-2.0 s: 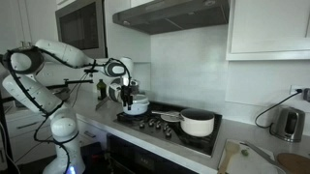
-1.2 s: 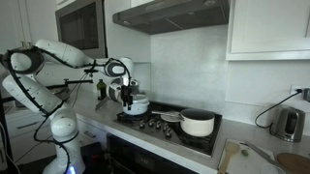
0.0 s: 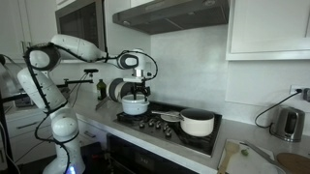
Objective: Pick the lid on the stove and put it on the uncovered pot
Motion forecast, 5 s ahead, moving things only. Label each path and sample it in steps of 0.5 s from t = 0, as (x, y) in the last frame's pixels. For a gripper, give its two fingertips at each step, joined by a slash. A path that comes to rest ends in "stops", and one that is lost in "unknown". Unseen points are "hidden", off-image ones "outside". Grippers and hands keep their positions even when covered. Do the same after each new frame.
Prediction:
gripper: (146, 101)/(136, 100) (154, 98)/(143, 98) (168, 98)/(157, 99) (171, 100)/(160, 100) (174, 105)/(164, 106) (173, 107)/(164, 107) (171, 109)/(164, 109) (172, 109)/(165, 110) (176, 109)/(169, 111) (177, 111)/(170, 114) (176, 112)/(170, 114)

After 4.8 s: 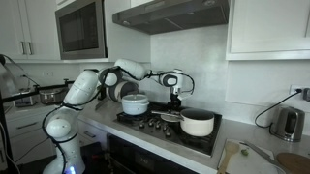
cream pot lid with metal handle: (171, 116) (171, 116) (171, 116) (171, 116) (171, 108) (171, 99) (173, 94) (177, 92) (184, 92) (189, 94) (192, 97)
gripper: (177, 111)/(170, 114) (175, 113)/(171, 115) (174, 114)/(172, 115) (174, 114)/(172, 114) (173, 106)/(171, 107) (172, 97)/(170, 98) (173, 91)/(171, 92) (178, 90)/(176, 91) (185, 90)/(182, 91) (190, 92)/(187, 92) (194, 94)/(190, 95)

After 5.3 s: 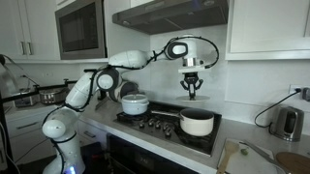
cream pot lid with metal handle: (193, 98) (192, 102) (191, 106) (191, 110) (191, 111) (191, 111) (192, 112) (193, 112) (195, 113) stops
gripper: (194, 96)/(191, 96) (193, 100)/(189, 99) (193, 104)/(189, 104) (193, 108)/(190, 107) (193, 109)/(189, 109) (193, 109)/(189, 109) (193, 110)/(190, 109) (196, 110)/(192, 109) stops

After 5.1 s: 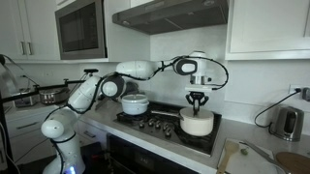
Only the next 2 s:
gripper: (198, 111)/(194, 110) (202, 108)/(193, 107) (205, 104)/(190, 103) (201, 93)/(186, 93) (199, 90)/(185, 90)

